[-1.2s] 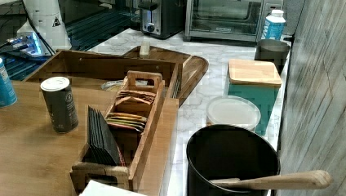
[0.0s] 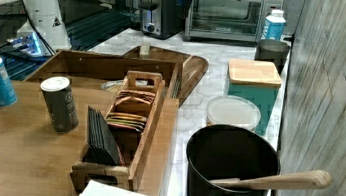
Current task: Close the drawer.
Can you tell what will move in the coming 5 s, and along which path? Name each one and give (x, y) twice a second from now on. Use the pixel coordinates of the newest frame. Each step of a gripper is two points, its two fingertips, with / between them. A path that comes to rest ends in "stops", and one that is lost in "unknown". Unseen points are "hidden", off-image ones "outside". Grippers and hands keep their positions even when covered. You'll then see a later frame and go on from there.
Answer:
wooden drawer: (107, 80) (107, 80) (107, 80) (107, 80) (107, 80) (107, 80) (107, 80) (107, 80) (105, 83) (99, 91) (93, 98)
black robot gripper: outside outside outside (153, 31)/(155, 28) (150, 44)/(152, 41) (146, 57)/(148, 54) (139, 58)/(141, 56) (132, 60)/(134, 58) (126, 63)/(128, 61) (122, 70)/(124, 67) (117, 77)/(119, 74)

